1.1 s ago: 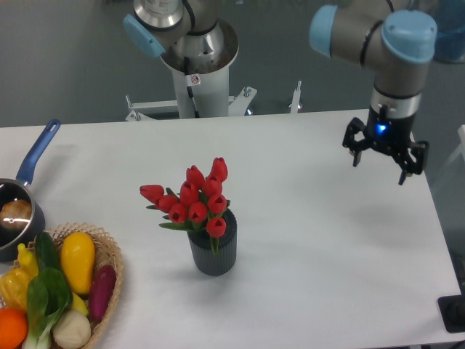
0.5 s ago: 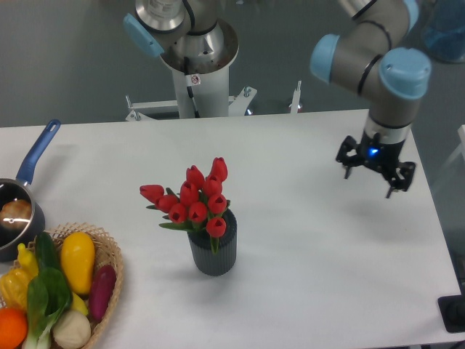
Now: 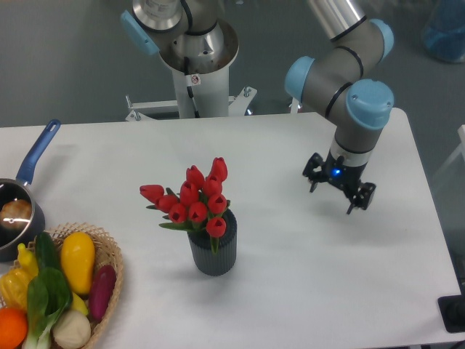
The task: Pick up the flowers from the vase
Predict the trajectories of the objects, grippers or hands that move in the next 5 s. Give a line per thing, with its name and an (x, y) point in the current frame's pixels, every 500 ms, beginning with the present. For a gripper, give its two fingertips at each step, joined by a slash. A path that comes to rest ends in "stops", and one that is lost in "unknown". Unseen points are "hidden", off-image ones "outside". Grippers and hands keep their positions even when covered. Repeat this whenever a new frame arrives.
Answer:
red tulip bouquet: (195, 205) (195, 205) (195, 205) (195, 205) (194, 206) (193, 207) (188, 186) (189, 157) (201, 129) (263, 122) (349, 131)
dark ribbed vase: (213, 241) (213, 241) (213, 241) (213, 241) (213, 241) (213, 236) stops
gripper: (349, 209)/(315, 190) (305, 224)/(271, 200) (265, 205)/(230, 178) (234, 207)/(202, 177) (221, 212)/(191, 180) (210, 199)/(210, 199) (209, 185)/(209, 185) (217, 159)/(217, 159) (219, 125)/(219, 125) (288, 111)/(288, 111) (382, 134)/(382, 134)

